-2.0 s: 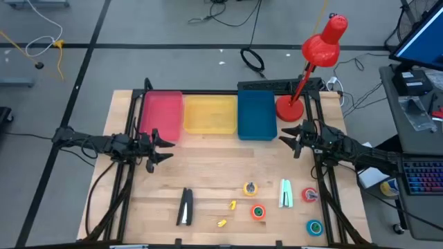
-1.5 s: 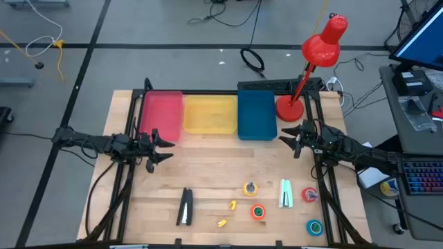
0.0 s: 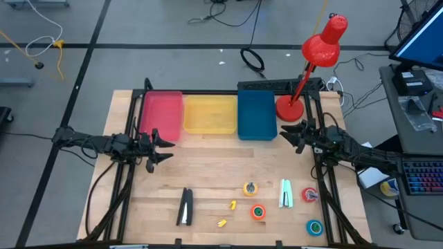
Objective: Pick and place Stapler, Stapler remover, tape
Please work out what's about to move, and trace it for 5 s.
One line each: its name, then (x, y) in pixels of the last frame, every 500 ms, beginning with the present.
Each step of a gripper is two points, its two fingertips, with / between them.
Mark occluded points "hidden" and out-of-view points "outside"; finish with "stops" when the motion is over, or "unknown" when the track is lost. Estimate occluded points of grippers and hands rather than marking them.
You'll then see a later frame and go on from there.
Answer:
robot's left gripper: (176, 146)/(175, 155) (173, 140)/(171, 145) (181, 145)/(180, 150) (202, 167)/(204, 171) (202, 172)/(208, 174) (187, 187)/(196, 189) (185, 190)/(195, 191) (182, 192)/(196, 193) (181, 194)/(200, 194) (179, 200)/(197, 200) (176, 207)/(194, 208)

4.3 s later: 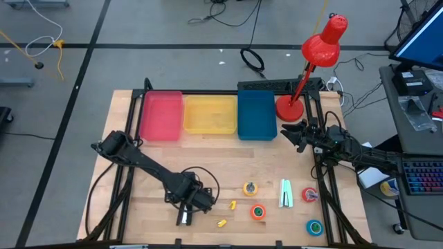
black stapler: (185, 207) (186, 208) (186, 208) (188, 207) (220, 190) (240, 183) (242, 187) (240, 191) (236, 192) (235, 188) (235, 186)
robot's left gripper: (180, 197)/(199, 197) (177, 205)/(196, 205) (178, 210)/(192, 211) (185, 208)/(193, 209) (218, 190)/(226, 193) (246, 182)/(251, 185) (244, 195)/(247, 197) (242, 194)/(246, 196) (236, 195)/(242, 196) (236, 190)/(242, 192) (236, 188)/(242, 189)
robot's right gripper: (281, 130)/(282, 126) (281, 130)/(282, 126) (281, 130)/(282, 125) (282, 129)/(283, 124) (286, 122)/(286, 117) (276, 148)/(273, 138) (264, 168)/(260, 157) (259, 181)/(252, 166) (249, 182)/(241, 168) (243, 180)/(238, 167) (241, 178)/(236, 168)

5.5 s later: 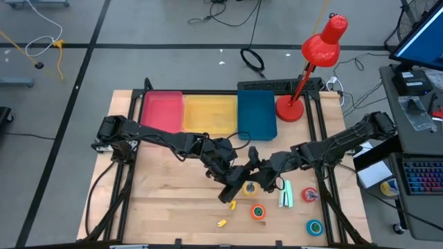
black stapler: (234, 184) (234, 181) (233, 178) (239, 159) (248, 128) (251, 119) (253, 117) (251, 117) (248, 118) stops
robot's left gripper: (235, 187)/(242, 188) (235, 183)/(243, 184) (234, 178)/(245, 180) (218, 152)/(231, 157) (190, 139)/(205, 145) (185, 143)/(201, 149) (185, 141)/(200, 146) (185, 138)/(201, 144) stops
robot's right gripper: (241, 176)/(238, 170) (241, 175)/(239, 169) (242, 173)/(240, 167) (250, 161)/(248, 156) (252, 128)/(255, 123) (258, 116)/(263, 114) (258, 119)/(263, 118) (252, 119)/(257, 118) (251, 121)/(256, 120) (247, 123)/(253, 123) (244, 120)/(250, 120)

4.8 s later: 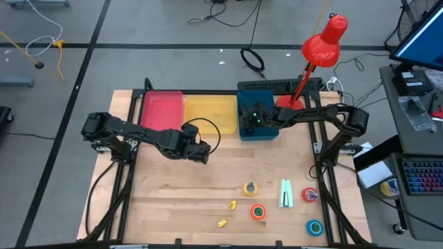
robot's left gripper: (186, 134)/(201, 141) (186, 134)/(201, 141) (190, 134)/(206, 140) (197, 138)/(212, 144) (197, 144)/(212, 150) (198, 148)/(212, 154) (204, 149)/(218, 156) (206, 151)/(219, 159) stops
robot's right gripper: (244, 121)/(251, 121) (245, 114)/(251, 113) (275, 150)/(280, 148) (296, 170)/(301, 167) (298, 182)/(302, 178) (297, 186)/(300, 183) (289, 188)/(286, 183) (289, 193)/(283, 187) (290, 185)/(285, 181) (290, 184)/(283, 181) (296, 190)/(286, 186)

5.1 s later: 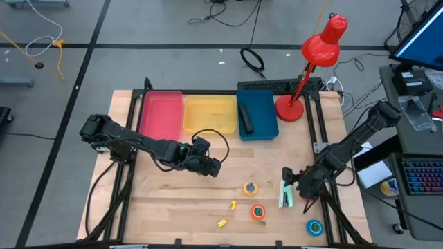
mint green stapler: (286, 194) (286, 194) (285, 193) (285, 190) (282, 183) (270, 171) (257, 152) (252, 130) (250, 109) (254, 104) (255, 108)
robot's left gripper: (207, 153)/(220, 161) (207, 153)/(220, 161) (207, 153)/(220, 161) (207, 153)/(220, 161) (207, 152)/(220, 161) (208, 151)/(220, 162) (221, 151)/(229, 166) (213, 145)/(216, 160) (197, 146)/(198, 161) (192, 149)/(191, 164) (192, 151)/(190, 166)
robot's right gripper: (296, 190)/(285, 186) (292, 188)/(281, 185) (289, 189)/(280, 185) (287, 186)/(281, 183) (290, 182)/(284, 178) (276, 170)/(273, 163) (258, 159)/(257, 153) (249, 132)/(251, 130) (247, 113)/(250, 114) (251, 110)/(255, 111) (251, 114)/(255, 116)

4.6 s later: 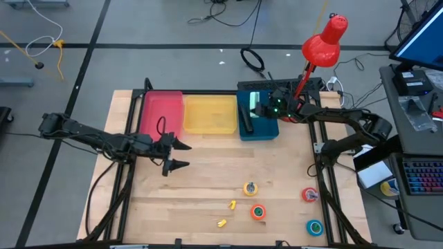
mint green stapler: (255, 104) (255, 109) (254, 108) (251, 105) (252, 109) (256, 109) (258, 110) (258, 113) (254, 116) stops
robot's right gripper: (251, 111)/(255, 112) (252, 114)/(255, 116) (251, 116)/(255, 119) (247, 110)/(251, 113) (249, 113)/(253, 116) (256, 111)/(261, 111) (257, 116)/(263, 116) (255, 121)/(261, 120) (252, 120)/(260, 120) (252, 113)/(259, 112) (253, 120)/(256, 118)

